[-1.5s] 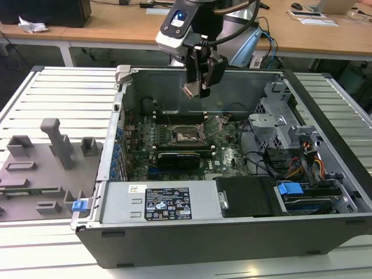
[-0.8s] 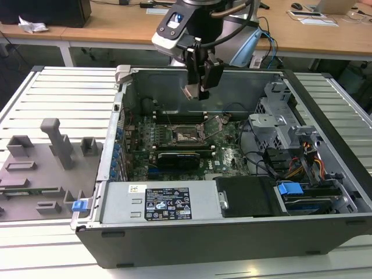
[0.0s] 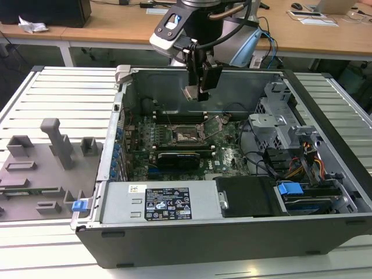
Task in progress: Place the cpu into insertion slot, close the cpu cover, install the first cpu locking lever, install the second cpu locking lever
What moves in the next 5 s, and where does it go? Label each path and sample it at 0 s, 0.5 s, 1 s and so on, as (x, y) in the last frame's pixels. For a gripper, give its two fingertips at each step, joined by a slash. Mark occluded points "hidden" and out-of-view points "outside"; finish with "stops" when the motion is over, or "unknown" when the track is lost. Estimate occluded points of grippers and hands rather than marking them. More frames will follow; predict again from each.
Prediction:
silver cpu chip: (192, 93) (192, 94) (192, 95) (192, 96) (192, 98) (191, 98) (191, 99) (191, 100) (191, 101) stops
gripper: (201, 101)/(194, 88) (201, 102)/(193, 89) (201, 103)/(193, 90) (201, 104)/(193, 91) (200, 105)/(193, 93) (200, 106)/(193, 93) (200, 107)/(193, 94) (200, 108)/(193, 95) (200, 109)/(193, 96) (199, 110)/(193, 97) (198, 113)/(193, 100)

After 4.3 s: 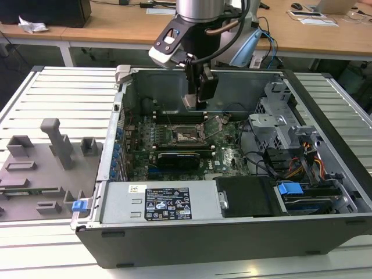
silver cpu chip: (191, 102) (190, 103) (190, 105) (189, 106) (188, 108) (187, 109) (187, 109) (186, 110) stops
gripper: (200, 109)/(193, 96) (198, 111)/(193, 99) (197, 113)/(192, 100) (196, 115)/(191, 102) (196, 116)/(191, 103) (195, 117)/(190, 104) (194, 118)/(190, 105) (194, 118)/(190, 105) stops

